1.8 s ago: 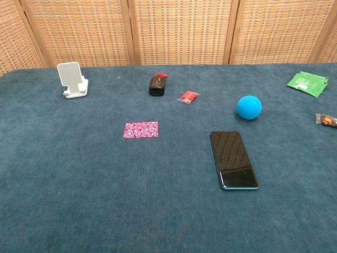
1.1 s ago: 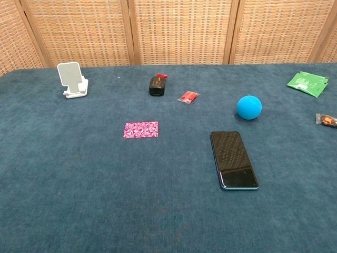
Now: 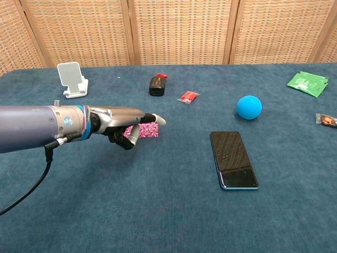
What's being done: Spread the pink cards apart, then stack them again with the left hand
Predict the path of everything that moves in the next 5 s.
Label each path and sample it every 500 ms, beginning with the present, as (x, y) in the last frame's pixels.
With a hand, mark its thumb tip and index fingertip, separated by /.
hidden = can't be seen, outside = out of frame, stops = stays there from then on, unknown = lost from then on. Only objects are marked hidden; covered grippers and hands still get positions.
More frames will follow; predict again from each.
pink patterned card: (141, 130) (124, 125) (98, 121) (82, 120) stops
pink patterned card: (141, 130) (133, 127) (130, 126) (130, 126) (129, 128) (114, 138) (91, 150) stops
left robot hand: (137, 126)/(165, 123) (121, 127)/(147, 124) (95, 124)/(119, 121) (87, 108)/(114, 103) (104, 115)/(132, 111) (99, 138)/(129, 136) (78, 138)/(109, 122) (101, 128)/(121, 93) (122, 135)/(136, 109) (129, 139)/(140, 116) (136, 142)/(144, 120)

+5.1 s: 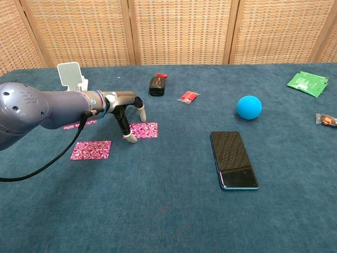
pink patterned card: (141, 130) (141, 130) (140, 130) (138, 126) (122, 118) (88, 112) (75, 117) (76, 119) (78, 120) stops
left robot hand: (136, 142)/(144, 121) (135, 142)/(143, 122) (135, 140)/(142, 122) (133, 135)/(140, 119) (117, 127)/(124, 112) (85, 120)/(89, 106) (72, 125)/(75, 111) (71, 127)/(74, 113) (72, 128)/(75, 112) (76, 126)/(81, 104) (83, 138)/(97, 114)

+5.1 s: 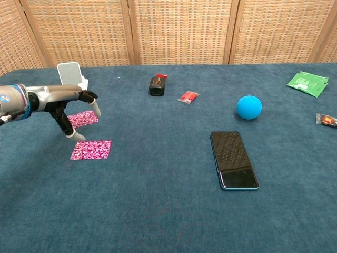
pink patterned card: (91, 150) (91, 150) (91, 150) (91, 150) (91, 149) (89, 139) (75, 119) (74, 116) (75, 117) (79, 119) (79, 120)
left robot hand: (84, 140)/(99, 116) (83, 156)/(97, 133) (84, 162)/(97, 139) (85, 163)/(97, 140) (86, 161)/(97, 140) (85, 150)/(95, 131) (74, 127)/(78, 111) (74, 123)/(75, 109) (76, 124)/(76, 111) (76, 123)/(77, 109) (81, 119)/(81, 87)

